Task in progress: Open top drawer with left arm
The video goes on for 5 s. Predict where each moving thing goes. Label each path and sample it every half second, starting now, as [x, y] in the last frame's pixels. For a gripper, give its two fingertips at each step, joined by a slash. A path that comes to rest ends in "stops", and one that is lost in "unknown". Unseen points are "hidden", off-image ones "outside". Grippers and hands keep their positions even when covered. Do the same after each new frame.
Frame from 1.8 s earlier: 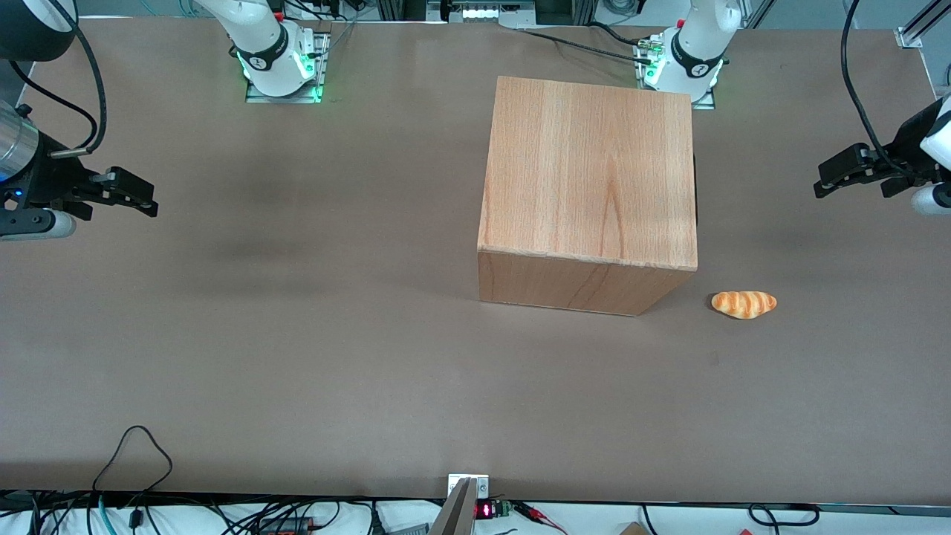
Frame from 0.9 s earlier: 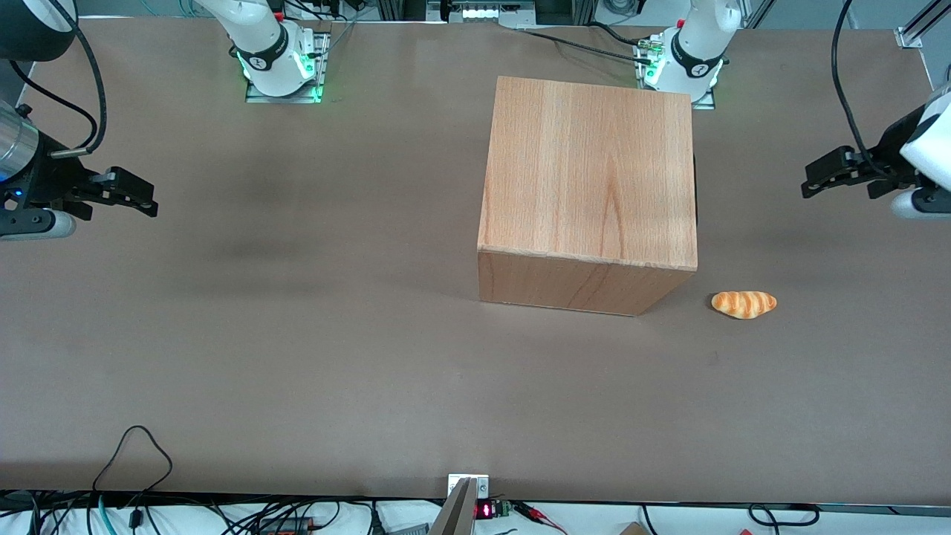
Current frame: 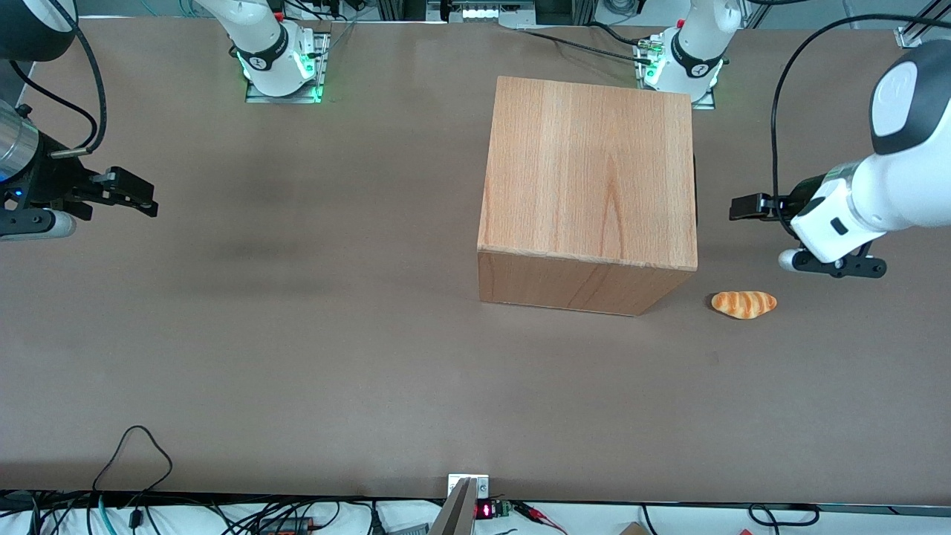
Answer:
wooden top drawer: [620, 196] [620, 196] [620, 196] [620, 196] [620, 196] [620, 196] [625, 196] [661, 199] [689, 201] [711, 203] [724, 204]
gripper: [732, 215]/[783, 220] [719, 218]/[765, 224] [712, 212]/[756, 221] [702, 207]/[744, 216] [694, 206]/[735, 215] [689, 209]/[728, 218] [696, 216]/[735, 224] [733, 223]/[771, 227] [760, 226]/[799, 229] [781, 229]/[819, 235] [793, 231]/[830, 236]

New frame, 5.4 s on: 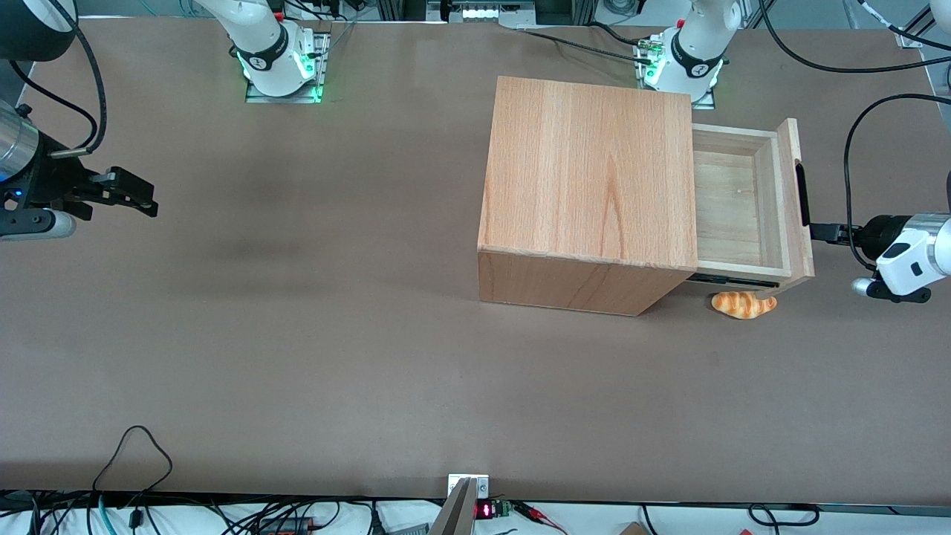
wooden top drawer: [728, 204] [739, 205] stops
gripper: [796, 231]/[833, 236] [806, 233]/[843, 239] [812, 234]/[849, 240] [815, 234]/[852, 241] [819, 229]/[856, 236] [833, 223]/[870, 231] [860, 216]/[902, 224] [835, 200]/[886, 208] [818, 186]/[874, 193] [804, 182]/[861, 185] [802, 179]/[860, 180]

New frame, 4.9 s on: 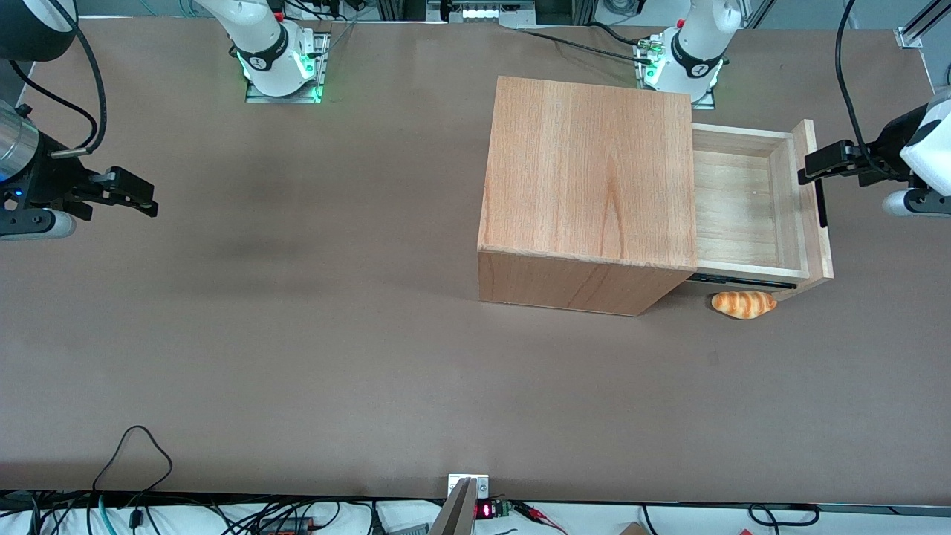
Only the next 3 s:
gripper: [801, 179]/[857, 181] [812, 183]/[870, 183] [816, 188]/[875, 188] [810, 188]/[869, 190] [814, 196]/[874, 197] stops

